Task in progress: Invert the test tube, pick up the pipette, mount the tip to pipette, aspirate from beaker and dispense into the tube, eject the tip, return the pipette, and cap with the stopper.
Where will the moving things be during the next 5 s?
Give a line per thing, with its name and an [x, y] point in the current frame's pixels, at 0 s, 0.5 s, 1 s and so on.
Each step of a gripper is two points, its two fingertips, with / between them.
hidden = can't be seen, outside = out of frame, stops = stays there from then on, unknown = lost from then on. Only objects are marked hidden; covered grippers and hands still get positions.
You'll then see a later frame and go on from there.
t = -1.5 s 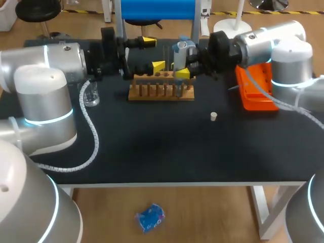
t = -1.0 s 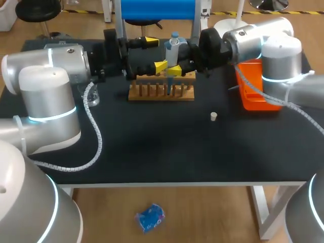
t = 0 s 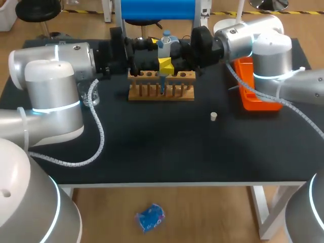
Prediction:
white and blue pipette: [164, 56] [164, 56] [164, 55] [163, 52] [162, 46] [164, 51] [165, 50] [166, 51] [166, 53] [160, 51] [151, 46]
robot's left gripper: [165, 44]/[171, 59] [168, 48]/[170, 54] [168, 49]/[170, 54] [163, 43]/[165, 48] [160, 38]/[163, 44] [163, 42]/[165, 47] [164, 40]/[166, 46] [167, 42]/[169, 47] [169, 47]/[170, 52] [162, 46]/[164, 51] [153, 41]/[155, 46]
robot's right gripper: [158, 70]/[154, 65] [158, 70]/[155, 64] [159, 70]/[156, 65] [168, 75]/[159, 61] [177, 76]/[168, 59] [174, 78]/[165, 60] [170, 78]/[160, 60] [167, 78]/[157, 60] [168, 74]/[159, 57] [173, 72]/[164, 55] [183, 68]/[174, 52]

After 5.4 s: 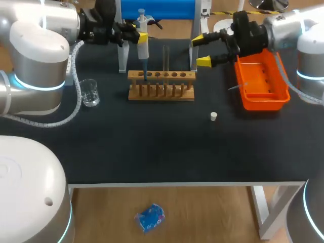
white and blue pipette: [143, 42] [140, 35] [137, 28] [134, 21] [130, 17] [126, 13] [126, 12] stops
robot's left gripper: [144, 31]/[147, 35] [139, 17]/[144, 20] [143, 17]/[148, 20] [133, 13]/[138, 15] [128, 6]/[133, 8] [125, 3]/[131, 4] stops
robot's right gripper: [195, 62]/[190, 45] [202, 50]/[204, 34] [202, 49]/[204, 34] [199, 39]/[209, 25] [187, 36]/[199, 22] [177, 30]/[189, 17] stops

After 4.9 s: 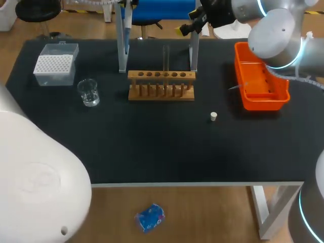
white and blue pipette: [128, 12] [129, 15] [130, 18] stops
robot's left gripper: [125, 4]/[132, 5] [126, 8]/[132, 8] [126, 10]/[133, 11] [127, 11]/[134, 12] [123, 13]/[139, 15] [121, 13]/[145, 15] [126, 18]/[150, 19] [127, 22]/[150, 28] [134, 25]/[152, 39] [140, 30]/[151, 47] [141, 29]/[151, 45]
robot's right gripper: [175, 31]/[187, 17] [175, 31]/[187, 17] [175, 31]/[187, 17] [175, 31]/[187, 17] [175, 31]/[187, 17] [175, 31]/[187, 17] [175, 31]/[187, 17] [175, 31]/[187, 17] [179, 29]/[188, 14] [195, 40]/[200, 23] [197, 40]/[202, 24]

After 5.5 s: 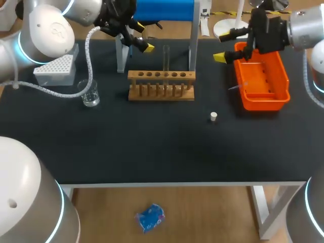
robot's left gripper: [145, 31]/[153, 48] [152, 34]/[159, 49] [154, 36]/[160, 51] stops
robot's right gripper: [212, 57]/[217, 40] [221, 70]/[225, 53] [223, 75]/[227, 58] [224, 79]/[227, 60] [226, 87]/[231, 69] [231, 110]/[236, 92] [231, 112]/[237, 94] [227, 120]/[234, 103] [222, 124]/[229, 108] [217, 123]/[225, 108] [213, 121]/[220, 110]

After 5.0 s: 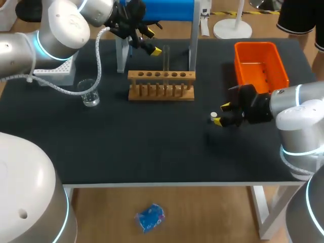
small white stopper: [214, 116] [214, 116] [214, 116] [214, 116] [214, 116] [213, 116] [213, 115] [211, 106] [211, 86] [210, 72] [207, 64]
robot's right gripper: [213, 121]/[220, 110] [210, 120]/[218, 109] [208, 120]/[216, 110] [207, 119]/[213, 111] [207, 118]/[211, 112] [208, 117]/[211, 113] [208, 116]/[210, 113] [205, 109]/[207, 106] [207, 89]/[208, 86] [205, 68]/[205, 65] [206, 68]/[205, 64]

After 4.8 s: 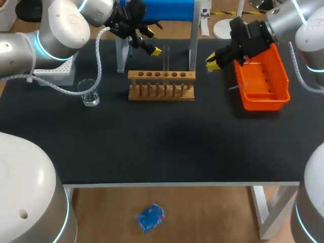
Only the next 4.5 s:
small white stopper: [210, 67] [204, 60] [190, 45] [181, 42] [172, 39] [169, 40] [167, 44] stops
robot's right gripper: [206, 68]/[205, 64] [201, 61]/[200, 58] [186, 46]/[185, 43] [172, 39]/[171, 35] [166, 39]/[165, 35] [165, 40]/[164, 37] [163, 46]/[162, 42] stops

